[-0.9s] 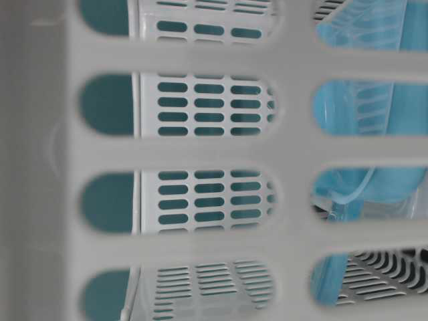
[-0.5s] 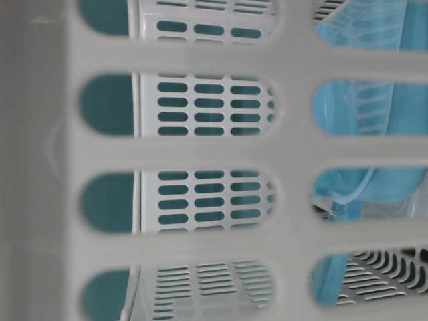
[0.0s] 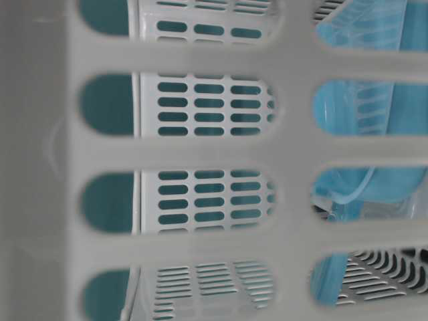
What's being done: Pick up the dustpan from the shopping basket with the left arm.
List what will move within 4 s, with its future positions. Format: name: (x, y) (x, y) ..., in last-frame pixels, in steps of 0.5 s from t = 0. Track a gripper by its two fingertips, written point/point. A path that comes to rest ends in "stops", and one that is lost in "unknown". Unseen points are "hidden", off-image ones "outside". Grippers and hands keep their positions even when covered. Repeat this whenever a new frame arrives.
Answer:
blue plastic dustpan: (374, 120) (374, 120) (374, 120) (374, 120) (319, 114) hidden hidden hidden hidden
black robot gripper: outside (187, 243)/(173, 227) (299, 236)/(288, 220) (378, 244)/(366, 230) (339, 238)/(327, 228) outside outside outside outside

